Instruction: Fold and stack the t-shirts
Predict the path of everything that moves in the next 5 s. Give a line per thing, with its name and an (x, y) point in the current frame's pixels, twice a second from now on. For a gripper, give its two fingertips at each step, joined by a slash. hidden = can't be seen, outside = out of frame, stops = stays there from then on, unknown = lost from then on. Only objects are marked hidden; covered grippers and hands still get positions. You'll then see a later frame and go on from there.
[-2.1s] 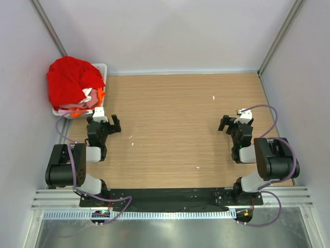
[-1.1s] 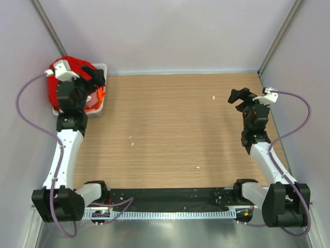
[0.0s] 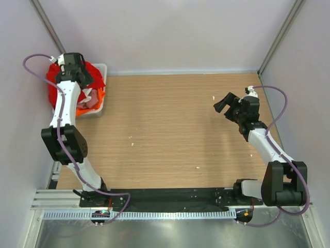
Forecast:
red t-shirt: (73, 81) (73, 81) (78, 81) (122, 89) (168, 116) (168, 116) (168, 116) (169, 119) (173, 128) stops
robot's left gripper: (73, 93)/(87, 83) (78, 87)/(81, 85) (81, 83)/(81, 83) (161, 69)/(178, 73) (151, 117)/(169, 121) (116, 130)/(133, 124) (108, 133)/(124, 125) (107, 133)/(121, 126) (116, 141)/(127, 134) (118, 161)/(129, 155) (122, 160)/(127, 157)
robot's right gripper: (216, 105)/(228, 113) (213, 105)/(225, 113) (212, 106)/(225, 113) (224, 107)/(237, 117) (228, 108)/(243, 118) (175, 147)/(189, 146) (158, 148)/(170, 147) (166, 145)/(166, 145) (199, 150)/(199, 150) (202, 151)/(202, 151) (203, 152)/(203, 152)

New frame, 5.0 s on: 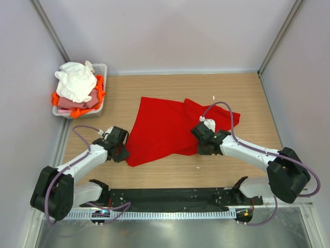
red t-shirt: (173, 128) (166, 123) (173, 129) (177, 141) (178, 133) (179, 122) (182, 118) (182, 118) (182, 118) (180, 113) (178, 107)
robot's left gripper: (124, 158)/(126, 157) (122, 122)/(122, 122) (98, 99)/(99, 99) (87, 105)/(87, 105) (117, 84)/(117, 83) (123, 92)/(137, 82) (121, 119)/(137, 111) (126, 132)/(139, 124) (128, 134)/(142, 128) (113, 130)/(131, 126) (110, 138)/(128, 133)
robot's right gripper: (203, 152)/(203, 152) (206, 132)/(206, 132) (252, 99)/(252, 99) (291, 111)/(291, 111) (225, 56)/(225, 56) (218, 74)/(233, 77) (219, 92)/(236, 98) (207, 146)/(223, 153) (206, 161)/(216, 167) (208, 138)/(208, 138) (182, 102)/(194, 104)

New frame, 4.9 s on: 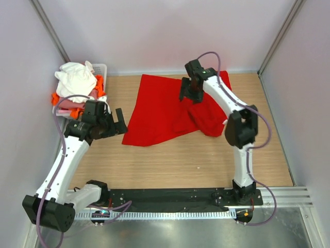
red t-shirt: (178, 107) (178, 107) (178, 107) (178, 107) (178, 107) (178, 107) (178, 107) (178, 107) (178, 109) (181, 114) (183, 118)
robot's right gripper: (182, 101)/(193, 103) (185, 117)/(197, 119) (182, 130)/(191, 131) (207, 125)/(215, 127) (199, 118)/(209, 119) (188, 126)/(196, 126) (188, 127)/(195, 127) (192, 123)/(192, 123) (201, 127)/(201, 127) (218, 162)/(218, 162) (213, 164)/(229, 171)

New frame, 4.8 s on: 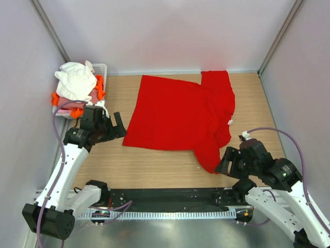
red t-shirt: (183, 116) (184, 120) (185, 121) (185, 121) (185, 122) (186, 124) stops
robot's left gripper: (109, 136)/(126, 132) (113, 135)/(129, 129) (124, 137)/(139, 131) (125, 143)/(137, 138) (130, 141)/(130, 140) (123, 148)/(126, 147) (117, 132)/(132, 123) (133, 123)/(146, 116) (129, 133)/(142, 125) (127, 119)/(143, 112) (126, 159)/(142, 153)
robot's right gripper: (215, 170)/(227, 174) (202, 138)/(220, 145) (223, 141)/(235, 150) (224, 140)/(229, 144) (237, 139)/(237, 139) (237, 130)/(248, 138) (228, 107)/(242, 115) (207, 91)/(219, 97) (191, 85)/(203, 89) (195, 90)/(209, 94) (199, 144)/(216, 148)

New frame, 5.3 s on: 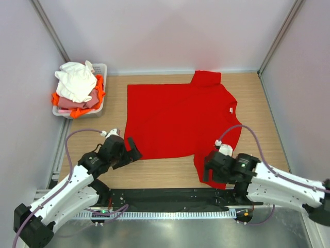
red t-shirt: (185, 125) (185, 125) (185, 125) (185, 125) (185, 124) (184, 118) (182, 111) stops
robot's left gripper: (126, 162)/(141, 155) (122, 164)/(138, 157) (115, 165)/(131, 157) (122, 162)/(131, 157) (128, 157)/(128, 157) (127, 146)/(127, 146) (125, 133)/(125, 133) (130, 125)/(130, 124) (124, 119)/(136, 113) (121, 139)/(134, 132) (124, 137)/(134, 131)
robot's right gripper: (204, 180)/(221, 181) (200, 178)/(211, 178) (203, 177)/(203, 177) (205, 177)/(205, 177) (207, 178)/(207, 178) (212, 153)/(212, 153) (217, 122)/(217, 122) (219, 109)/(219, 109) (210, 97)/(224, 94) (218, 119)/(233, 124) (223, 135)/(236, 141)

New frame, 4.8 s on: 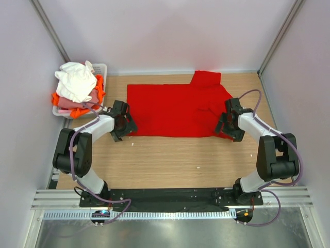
red t-shirt: (183, 109) (183, 109) (183, 110) (180, 116) (179, 118) (178, 119) (178, 126) stops
robot's left gripper: (123, 139)/(135, 132) (128, 132)/(131, 130) (128, 134)/(128, 134) (122, 144)/(123, 144) (114, 140)/(126, 133) (132, 140)/(142, 136) (130, 154)/(141, 150) (128, 156)/(139, 154) (124, 147)/(136, 145) stops
robot's right gripper: (219, 134)/(234, 140) (230, 134)/(231, 134) (233, 135)/(235, 136) (236, 135)/(251, 145) (224, 117)/(239, 125) (211, 129)/(226, 136) (214, 142)/(229, 152) (209, 125)/(214, 127) (206, 127)/(210, 129) (212, 104)/(218, 104) (203, 118)/(211, 120)

